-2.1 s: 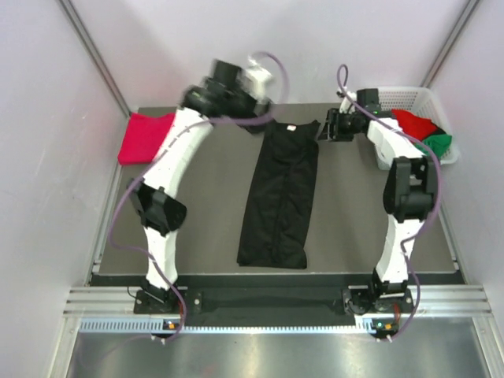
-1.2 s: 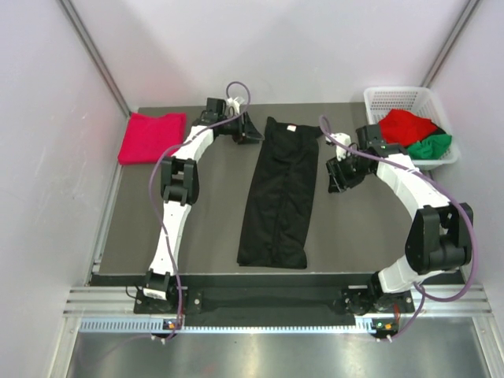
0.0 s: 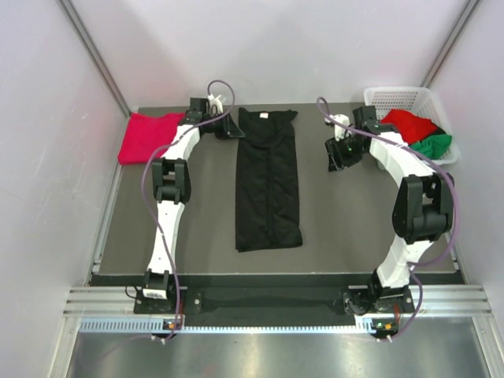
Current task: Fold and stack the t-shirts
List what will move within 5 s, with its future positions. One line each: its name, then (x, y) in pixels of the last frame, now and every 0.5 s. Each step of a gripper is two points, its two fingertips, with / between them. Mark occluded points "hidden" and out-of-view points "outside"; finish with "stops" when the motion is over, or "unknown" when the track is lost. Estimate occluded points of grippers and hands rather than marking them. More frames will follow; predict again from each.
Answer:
black t-shirt: (267, 180) (267, 180) (267, 180) (267, 180) (267, 180) (267, 176) (267, 160) (267, 155) stops
robot's left gripper: (242, 137)/(245, 136) (215, 170)/(224, 164) (222, 235)/(232, 225) (235, 241)/(243, 233) (242, 239)/(242, 239) (242, 225)/(242, 225) (241, 187)/(241, 187) (244, 162)/(244, 162) (238, 156)/(242, 155) (225, 170)/(238, 165) (232, 195)/(244, 186)
robot's right gripper: (330, 170)/(339, 165) (314, 217)/(323, 215) (304, 229)/(312, 230) (295, 238)/(302, 239) (294, 241)/(298, 242) (300, 235)/(300, 235) (296, 198)/(296, 198) (291, 171)/(291, 171) (287, 159)/(291, 158) (307, 180)/(313, 180) (300, 190)/(308, 191)

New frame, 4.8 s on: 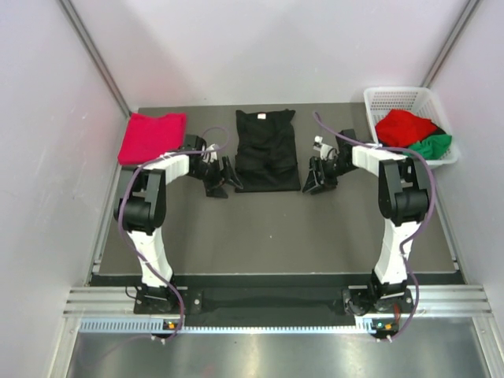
robot's left gripper: (229, 196)/(242, 187) (236, 192)/(245, 185) (239, 190)/(244, 186) (242, 190)/(242, 190) (244, 175)/(244, 175) (247, 182)/(247, 182) (246, 176)/(246, 176) (231, 125)/(246, 124) (231, 139)/(248, 137) (232, 151)/(245, 145) (256, 153)/(259, 151)
robot's right gripper: (303, 192)/(311, 193) (293, 190)/(301, 192) (291, 188)/(298, 190) (297, 190)/(297, 190) (303, 176)/(303, 176) (310, 192)/(310, 192) (308, 170)/(308, 170) (295, 122)/(304, 119) (296, 135)/(304, 133) (285, 156)/(292, 155) (284, 158)/(291, 158)

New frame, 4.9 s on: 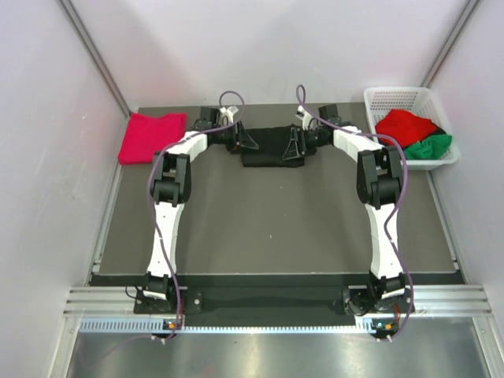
black t-shirt: (272, 146) (255, 148) (229, 145) (199, 138) (176, 130) (165, 130) (162, 132) (159, 135) (156, 136) stops
robot's left gripper: (253, 152)/(258, 148) (251, 152)/(251, 152) (198, 143)/(198, 143) (182, 130)/(182, 130) (167, 118)/(167, 118) (149, 119)/(149, 119) (137, 123)/(137, 123) (137, 136)/(137, 136) (133, 135)/(133, 135) (132, 118)/(155, 127) (212, 117)/(235, 122)
robot's right gripper: (284, 158)/(291, 158) (287, 158)/(295, 157) (303, 150)/(311, 148) (305, 159)/(313, 157) (305, 159)/(313, 157) (305, 163)/(313, 161) (304, 163)/(312, 161) (304, 164)/(312, 162) (302, 165)/(310, 163) (305, 159)/(319, 154) (312, 138)/(336, 133)

